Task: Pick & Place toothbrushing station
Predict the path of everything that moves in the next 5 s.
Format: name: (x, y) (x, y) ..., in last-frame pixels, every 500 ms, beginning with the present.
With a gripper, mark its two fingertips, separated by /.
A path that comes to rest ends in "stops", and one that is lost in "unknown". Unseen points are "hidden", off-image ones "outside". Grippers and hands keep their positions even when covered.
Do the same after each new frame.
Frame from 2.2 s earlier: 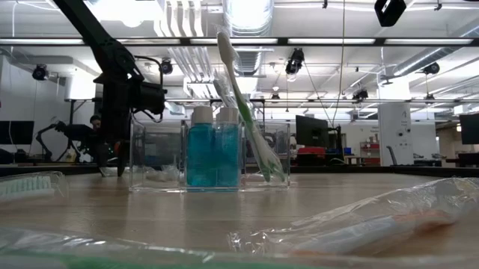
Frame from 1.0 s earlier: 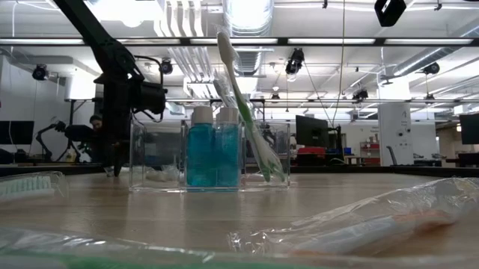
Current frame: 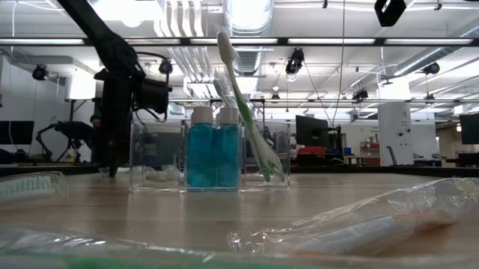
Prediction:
wrapped green and white toothbrush: (114, 172) (112, 170) (102, 166) (65, 170) (63, 173) (61, 176) (59, 179) (58, 180) (53, 178) (50, 176) (56, 165)
robot's left gripper: (107, 175)/(110, 175) (101, 170)/(104, 170) (69, 166)/(72, 166) outside/(0, 167) (10, 161)/(14, 159) outside outside outside outside outside outside

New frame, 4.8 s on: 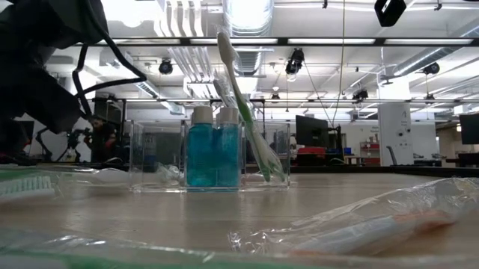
wrapped green and white toothbrush: (49, 176) (67, 147) (86, 117) (96, 121) (83, 151) (82, 178) (85, 191) stops
robot's left gripper: outside outside outside (24, 144)/(18, 141) outside outside (4, 188)/outside (35, 128)/(24, 119) (117, 69)/(120, 64) (132, 67)/(137, 63) (138, 110)/(136, 112)

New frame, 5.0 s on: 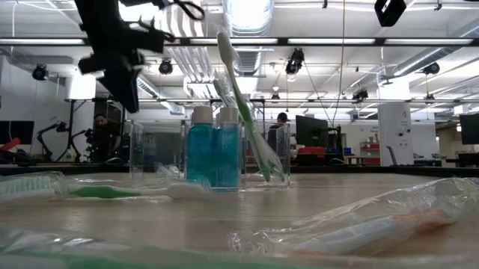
robot's left gripper: (138, 110)/(136, 112) (146, 126)/(144, 129) (147, 104)/(145, 103) (130, 123)/(128, 122) (156, 94)/(154, 92) (157, 102)/(158, 98) (139, 133)/(141, 130) (138, 145)/(138, 144) (145, 158)/(144, 157) (155, 170)/(156, 170) (178, 175)/(180, 176)

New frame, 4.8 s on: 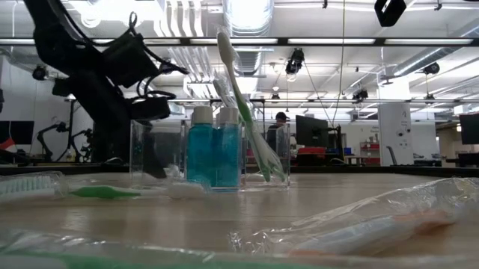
wrapped orange and white toothbrush: (212, 176) (223, 176) (241, 176) (255, 177) stops
robot's left gripper: (167, 176)/(169, 177) (196, 170)/(199, 171) (219, 176)/(222, 177) (238, 162)/(240, 164) (219, 140)/(222, 142) (202, 83)/(203, 80) (172, 68)/(171, 62) (154, 69)/(152, 62) (136, 87)/(131, 79) (102, 98)/(91, 87) (81, 106)/(68, 88)

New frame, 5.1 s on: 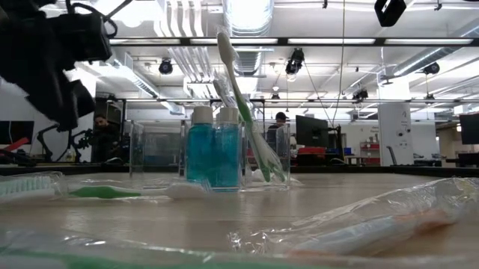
wrapped toothbrush with green bristles: (22, 188) (22, 189) (21, 192) (19, 194) (16, 196) (16, 196) (16, 196) (19, 196) (35, 180) (75, 161) (105, 167)
wrapped orange and white toothbrush: (255, 177) (255, 177) (255, 177) (255, 177) (255, 177) (255, 177) (255, 177) (255, 177) (255, 177) (259, 177) (265, 178)
clear plastic organizer: (210, 156) (210, 156) (210, 156) (210, 156) (210, 156) (210, 156) (210, 156) (210, 156) (210, 156) (216, 156) (225, 156)
blue mouthwash bottle: (201, 148) (201, 148) (201, 148) (201, 148) (201, 148) (201, 148) (201, 148) (201, 148) (201, 148) (207, 148) (215, 149)
blue mouthwash bottle: (228, 148) (228, 148) (228, 148) (228, 148) (228, 148) (228, 148) (228, 148) (228, 148) (228, 148) (232, 148) (239, 149)
robot's left gripper: (68, 117)/(52, 98) outside outside outside outside outside outside outside outside (138, 136)/(138, 135) (177, 139)/(176, 138)

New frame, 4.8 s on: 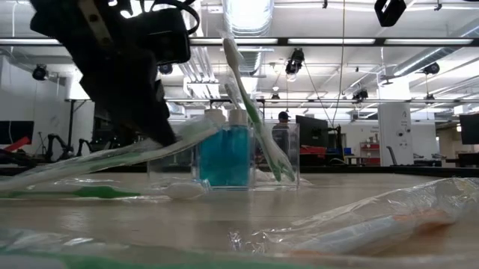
wrapped toothbrush with green bristles: (103, 159) (106, 176) (109, 193) stops
clear plastic organizer: (224, 156) (226, 156) (229, 156) (229, 156) (229, 156) (228, 156) (216, 153) (202, 143) (199, 156) stops
blue mouthwash bottle: (213, 149) (216, 149) (219, 149) (219, 149) (219, 149) (218, 149) (205, 146) (191, 137) (189, 149) stops
blue mouthwash bottle: (238, 149) (240, 149) (242, 149) (242, 149) (242, 149) (242, 149) (229, 145) (213, 133) (214, 149) stops
wrapped green and white toothbrush: (253, 110) (255, 110) (257, 111) (257, 111) (257, 111) (257, 111) (242, 106) (222, 93) (228, 111) stops
robot's left gripper: (171, 132)/(171, 132) (174, 140)/(174, 138) (171, 146)/(168, 138) (155, 113)/(148, 102) (179, 108)/(174, 104) (170, 123)/(165, 120) (150, 133)/(146, 130) (138, 130)/(134, 126) (140, 121)/(136, 117) (161, 63)/(157, 56) outside

